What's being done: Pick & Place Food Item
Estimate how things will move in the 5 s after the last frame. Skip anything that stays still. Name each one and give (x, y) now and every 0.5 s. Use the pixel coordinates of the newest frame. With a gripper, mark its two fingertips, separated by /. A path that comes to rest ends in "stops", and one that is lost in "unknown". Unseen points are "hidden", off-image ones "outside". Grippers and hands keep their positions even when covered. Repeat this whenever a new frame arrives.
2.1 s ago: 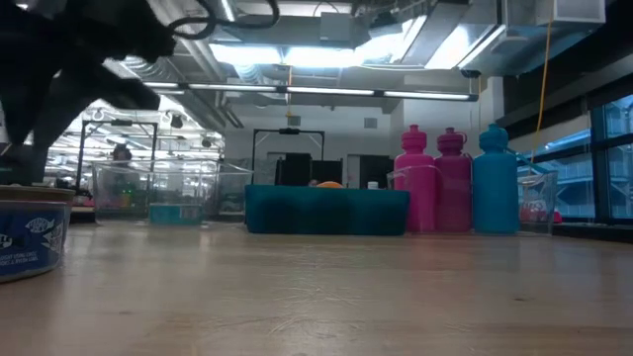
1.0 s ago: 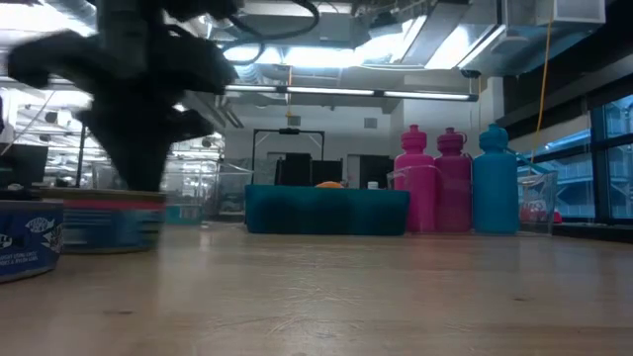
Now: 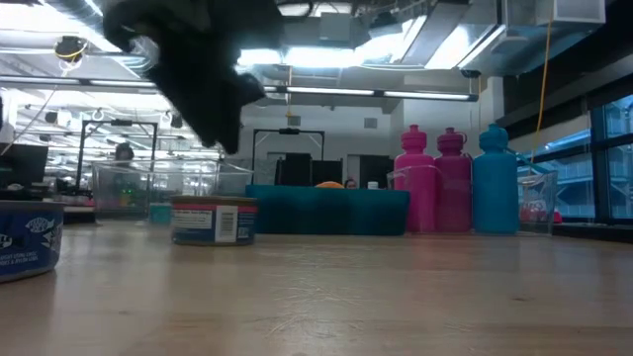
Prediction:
blue can with red stripe: (214, 221) (214, 221) (214, 221) (216, 221) (223, 222) (231, 222) (225, 222) (223, 222) (223, 222) (229, 222) (241, 222)
robot's left gripper: (234, 151)/(217, 145) (211, 166)/(173, 167) (209, 188)/(178, 197) (215, 195)/(184, 205) (201, 231)/(188, 236) (196, 221)/(196, 221) (203, 156)/(203, 156) (192, 155)/(187, 155) (219, 171)/(180, 179) (237, 208)/(196, 234) (226, 242)/(189, 273)

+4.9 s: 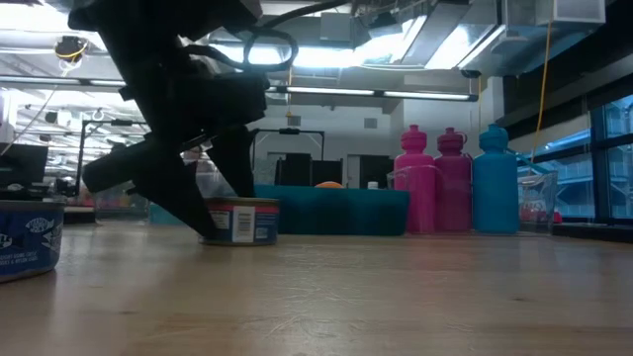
blue can with red stripe: (237, 222) (254, 222) (249, 222) (237, 220) stops
robot's left gripper: (234, 230)/(195, 262) (203, 266)/(202, 267) (207, 246)/(206, 246) (223, 174)/(223, 174) (236, 146)/(236, 146) (216, 147)/(216, 147) (194, 173)/(194, 173) (195, 180)/(196, 180) (196, 180)/(201, 177) (185, 208)/(207, 197) (213, 204)/(238, 188)
robot's right gripper: outside outside outside outside outside outside (434, 18)/(435, 18) (367, 92)/(367, 92) (328, 149)/(328, 149) (317, 170)/(317, 170) (316, 189)/(316, 189)

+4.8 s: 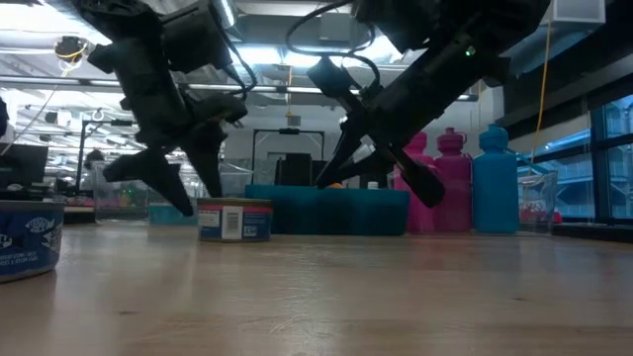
blue can with red stripe: (234, 220) (239, 220) (262, 221) (274, 222) (279, 221) (285, 206) (285, 208) (284, 216) (283, 221) stops
robot's left gripper: (194, 211)/(218, 198) (212, 207)/(238, 191) (240, 200)/(264, 178) (245, 196)/(269, 173) (243, 196)/(268, 172) (251, 189)/(274, 163) (252, 189)/(275, 164) (258, 214)/(282, 187) (260, 210)/(271, 198) (270, 197)/(270, 197) (255, 198)/(265, 185)
robot's right gripper: (318, 184)/(318, 184) (300, 174)/(300, 174) (274, 180)/(274, 181) (302, 190)/(302, 190) (317, 200)/(317, 200) (326, 210)/(326, 211) (318, 206)/(318, 206) (315, 204)/(315, 204) (312, 212)/(312, 212) (308, 213)/(309, 213) (318, 216)/(318, 216)

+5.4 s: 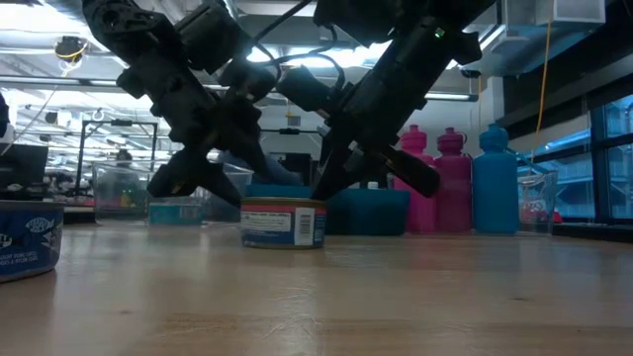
blue can with red stripe: (284, 223) (285, 223) (286, 223) (287, 223) (292, 221) (298, 209) (299, 207) (297, 208) (299, 212) (297, 202) (290, 201)
robot's left gripper: (247, 199)/(267, 173) (241, 206)/(264, 181) (241, 206)/(264, 181) (243, 205)/(266, 179) (245, 202)/(268, 176) (257, 194)/(279, 164) (256, 195)/(279, 165) (248, 202)/(281, 160) (252, 225)/(294, 176) (268, 217)/(307, 166) (277, 205)/(297, 179)
robot's right gripper: (318, 214)/(318, 214) (316, 204)/(317, 204) (321, 183)/(321, 183) (324, 196)/(324, 196) (331, 201)/(331, 201) (336, 207)/(336, 207) (336, 207)/(336, 207) (333, 206)/(333, 206) (331, 205)/(331, 205) (331, 212)/(331, 212) (326, 208)/(326, 208)

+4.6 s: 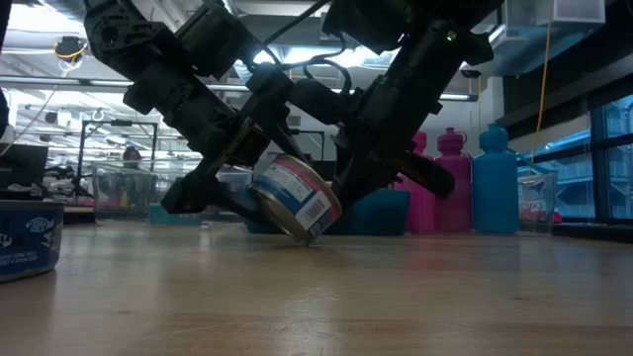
blue can with red stripe: (296, 200) (289, 201) (288, 178) (261, 146) (214, 115) (197, 133) (205, 166) (212, 185) (212, 196) stops
robot's left gripper: (268, 217)/(306, 168) (277, 204)/(296, 179) (277, 192)/(296, 165) (265, 140)/(280, 113) (216, 92)/(229, 75) (186, 125)/(200, 121) (195, 164)/(209, 161) (201, 178)/(214, 175) (202, 192)/(216, 190) (196, 192)/(223, 190) (210, 152)/(235, 142)
robot's right gripper: (330, 212)/(330, 212) (326, 207)/(326, 207) (318, 185)/(326, 190) (321, 96)/(327, 103) (329, 61)/(333, 67) (328, 54)/(332, 61) (330, 48)/(335, 54) stops

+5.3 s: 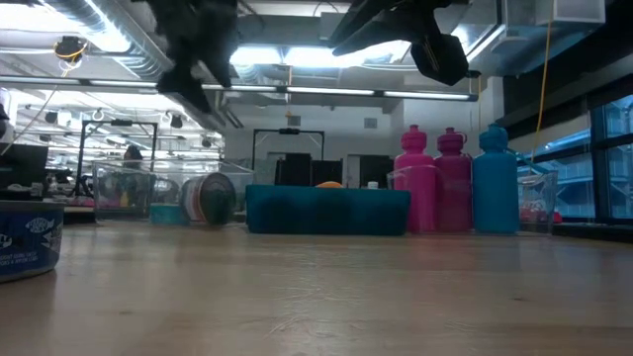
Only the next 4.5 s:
dark blue tuna can: (10, 242) (10, 242) (10, 242) (10, 242) (39, 244) (133, 244) (248, 242) stops
robot's left gripper: (210, 113)/(229, 93) (152, 44)/(152, 43) (23, 94)/(23, 94) outside outside (0, 217)/outside (217, 190)/(217, 190) (246, 121)/(246, 121) (192, 163)/(192, 163) (189, 140)/(189, 139)
robot's right gripper: (331, 48)/(335, 54) (331, 48)/(335, 54) (333, 49)/(337, 55) (363, 21)/(367, 28) outside outside (448, 1)/(449, 2) (474, 30)/(475, 31) (360, 85)/(361, 85) (323, 166)/(323, 166)

